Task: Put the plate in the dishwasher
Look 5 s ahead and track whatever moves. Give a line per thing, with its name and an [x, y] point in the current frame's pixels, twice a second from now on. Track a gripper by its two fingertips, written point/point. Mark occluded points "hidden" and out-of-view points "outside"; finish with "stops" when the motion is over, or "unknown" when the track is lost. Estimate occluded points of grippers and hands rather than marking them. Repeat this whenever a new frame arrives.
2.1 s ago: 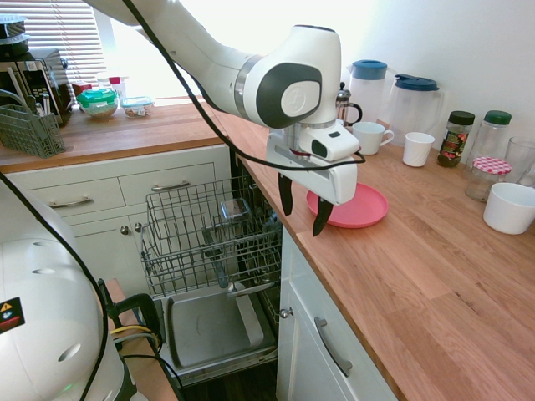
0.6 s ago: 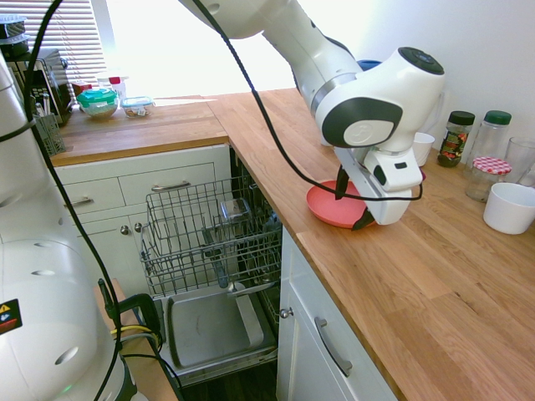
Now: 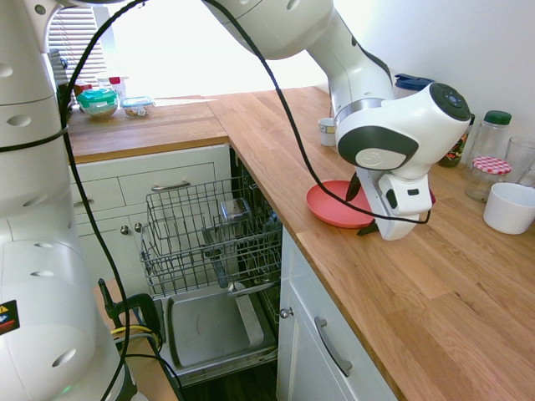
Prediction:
pink plate: [348, 204] [348, 204] [345, 201] [340, 197] [342, 186] [330, 149] [289, 105] [275, 98] [254, 76] [206, 74] [188, 81]
gripper: [361, 233]/[350, 202] [362, 233]/[351, 203] [360, 229]/[354, 212] [359, 223]/[356, 216] [364, 203]/[364, 202] [358, 145]/[358, 145] [307, 84]/[307, 84] [290, 66]/[290, 66] [254, 33]/[254, 33] [197, 39]/[197, 39] [181, 49]/[181, 49]

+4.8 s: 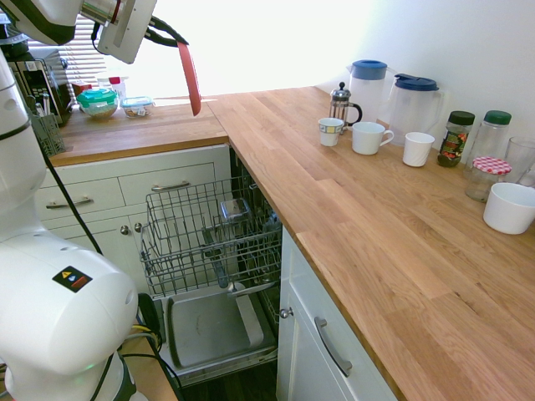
pink plate: [190, 79] [184, 84] [184, 90] [168, 122] [165, 154] [170, 174] [175, 184] [179, 190] [183, 196] [184, 200] [185, 204]
gripper: [183, 45]/[183, 45] [179, 51]/[179, 51] [178, 59]/[177, 59] [161, 92]/[161, 92] [161, 125]/[161, 125] [168, 147]/[167, 147] [174, 163]/[174, 163] [181, 173]/[181, 173] [182, 174]/[182, 174] [179, 173]/[179, 173] [183, 183]/[183, 183]

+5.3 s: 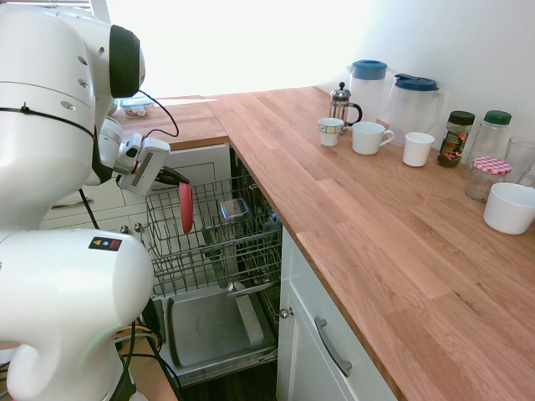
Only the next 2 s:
pink plate: [186, 206] [185, 213] [184, 214] [184, 217] [184, 221]
gripper: [185, 182]/[185, 182] [181, 189]/[181, 189] [181, 188]/[181, 188] [182, 184]/[178, 190] [179, 179]/[170, 192]

